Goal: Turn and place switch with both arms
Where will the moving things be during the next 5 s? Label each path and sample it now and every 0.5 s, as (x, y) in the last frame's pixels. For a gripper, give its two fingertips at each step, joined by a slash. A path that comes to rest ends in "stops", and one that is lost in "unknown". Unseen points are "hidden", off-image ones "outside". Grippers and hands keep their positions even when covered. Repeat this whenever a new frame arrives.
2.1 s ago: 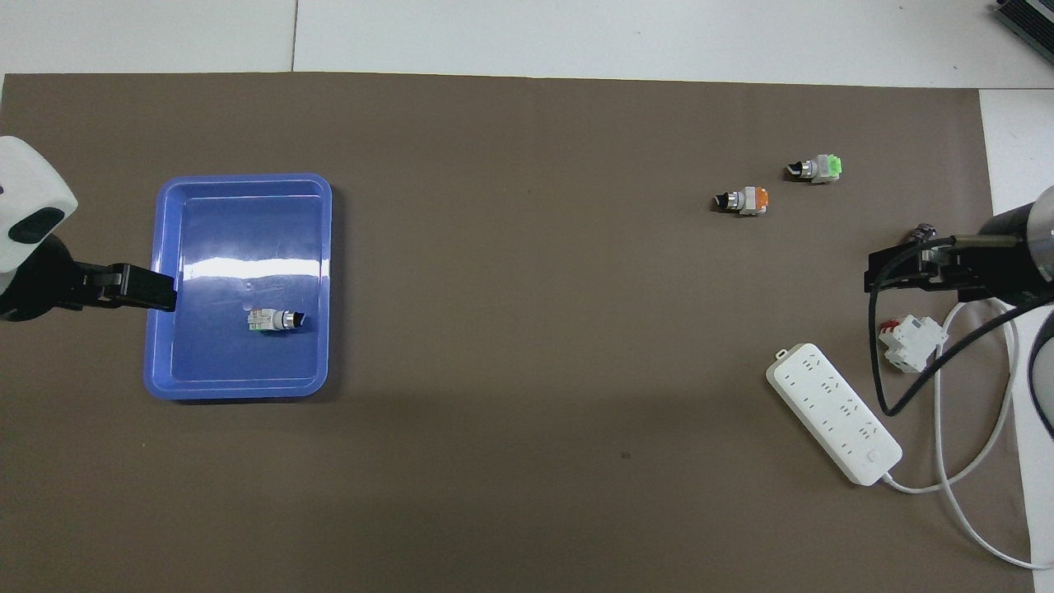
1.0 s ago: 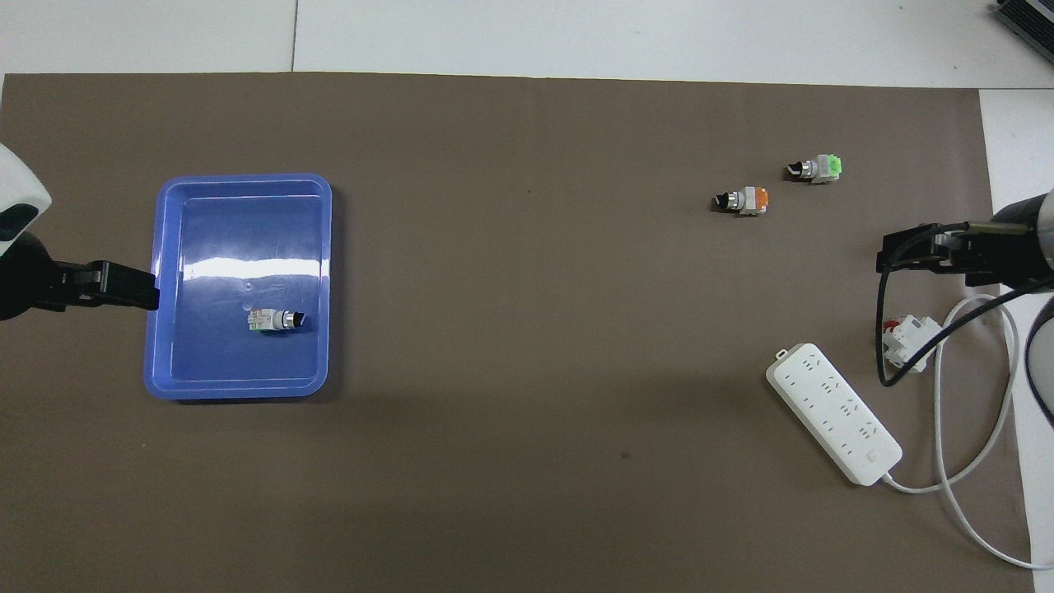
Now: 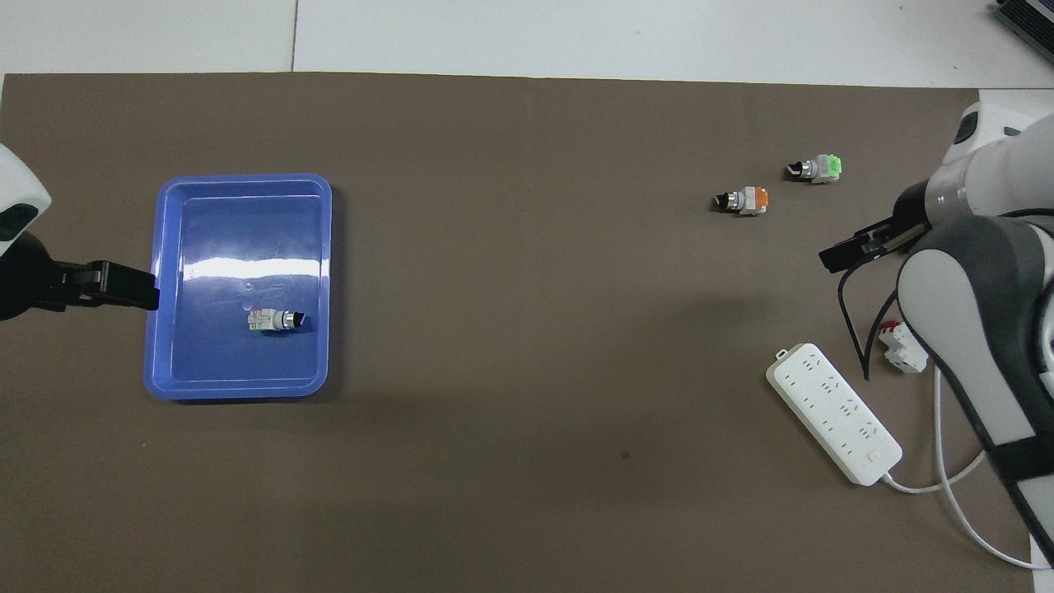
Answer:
robot's right gripper: (876, 217)/(823, 257) (829, 193)/(807, 252) (803, 189)/(803, 248) (779, 185)/(785, 237) (754, 181)/(758, 232) (757, 175)/(762, 226) (749, 173)/(763, 223) (742, 171)/(761, 219) (740, 179)/(759, 226) (742, 187)/(760, 230) (748, 200)/(757, 223)

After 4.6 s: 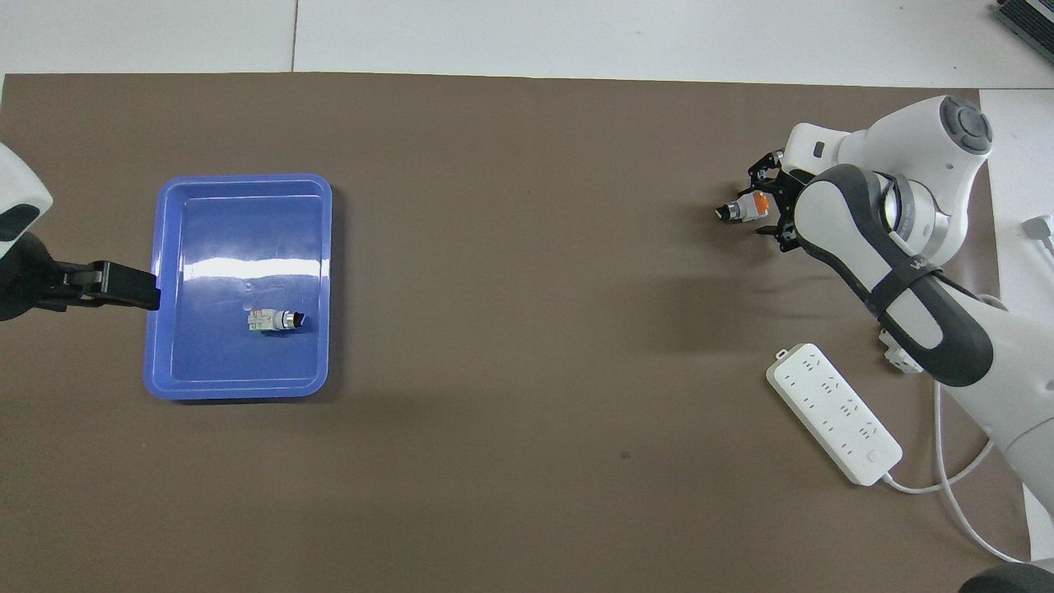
grey switch with orange block: (744, 208) (747, 210) (745, 210) (730, 218) (677, 236) (603, 257) (564, 277) (550, 282) stops
robot's left gripper: (150, 299)/(61, 300) (158, 295)/(69, 295) (205, 300)/(134, 305) (285, 298)/(239, 315) (395, 274)/(366, 302) (447, 258)/(430, 291) (509, 266)/(497, 292) (527, 272)/(518, 292) (523, 271)/(517, 285) (517, 260)/(510, 276) (516, 266)/(514, 272)
robot's right gripper: (743, 192)/(759, 230) (748, 200)/(757, 223) (748, 196)/(757, 222) (719, 214)/(730, 243) (655, 230)/(665, 261) (602, 247)/(609, 283) (565, 260)/(571, 298) (553, 265)/(558, 302) stops

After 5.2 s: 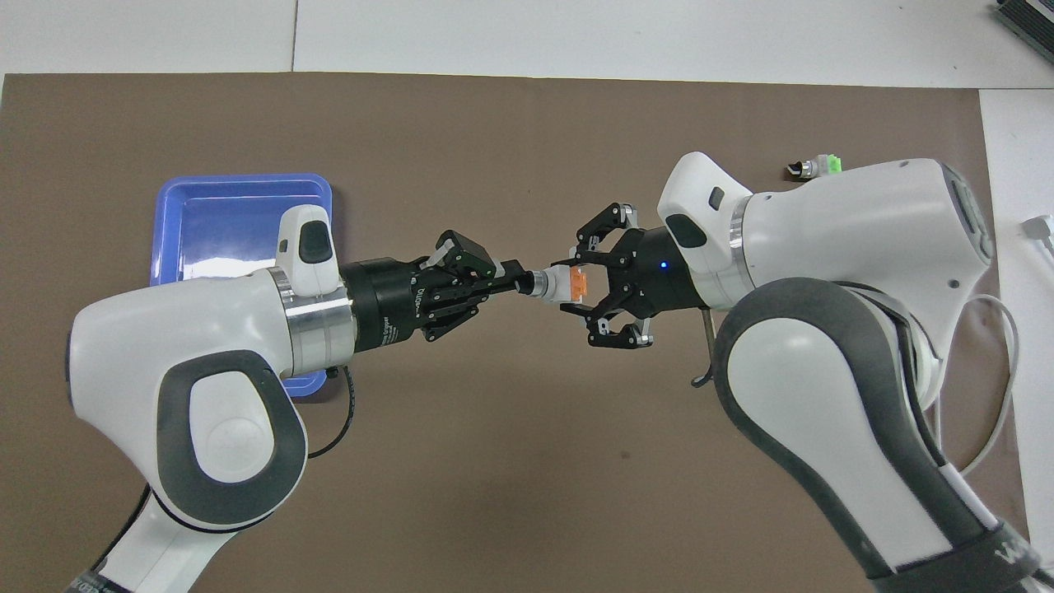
grey switch with orange block: (553, 283) (556, 282) (558, 281) (559, 275) (561, 272) (560, 266) (557, 257) (544, 259) (463, 246) (391, 254) (250, 282)
robot's left gripper: (518, 267)/(515, 273) (519, 268)/(518, 275) (519, 269)/(520, 277) (521, 267)/(523, 275) (523, 267)/(526, 275) (521, 262)/(524, 270) (517, 256)/(520, 264) (499, 258)/(501, 266) (428, 236)/(428, 244) (314, 246)/(311, 252) (212, 266)/(206, 269)
robot's right gripper: (558, 268)/(562, 305) (560, 267)/(564, 304) (563, 264)/(566, 302) (565, 258)/(568, 296) (568, 256)/(570, 294) (565, 250)/(568, 295) (563, 239)/(569, 320) (562, 243)/(568, 323) (578, 235)/(583, 315) (635, 213)/(628, 292) (704, 186)/(678, 259)

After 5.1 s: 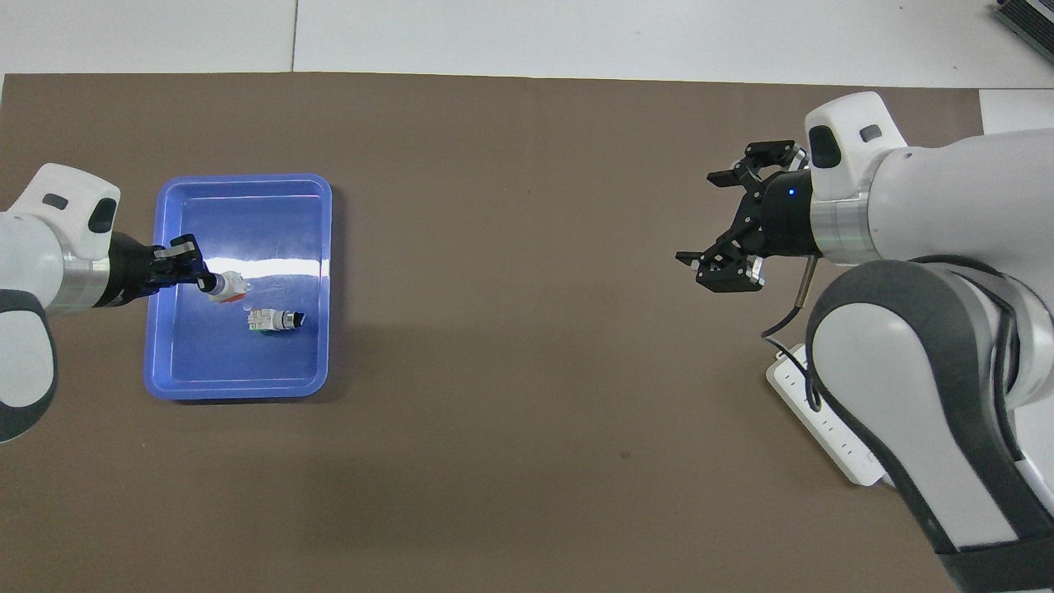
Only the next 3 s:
grey switch with orange block: (226, 287) (193, 302) (189, 278) stops
robot's left gripper: (198, 269)/(192, 272) (162, 287)/(144, 290) (176, 281)/(108, 291) (152, 310)/(66, 309) (134, 319)/(35, 313) (123, 314)/(22, 309) (137, 304)/(38, 305)
robot's right gripper: (710, 183)/(682, 255) (810, 151)/(751, 203) (947, 160)/(874, 177) (1000, 226)/(908, 214) (987, 264)/(894, 247) (979, 266)/(886, 255) (979, 266)/(886, 256)

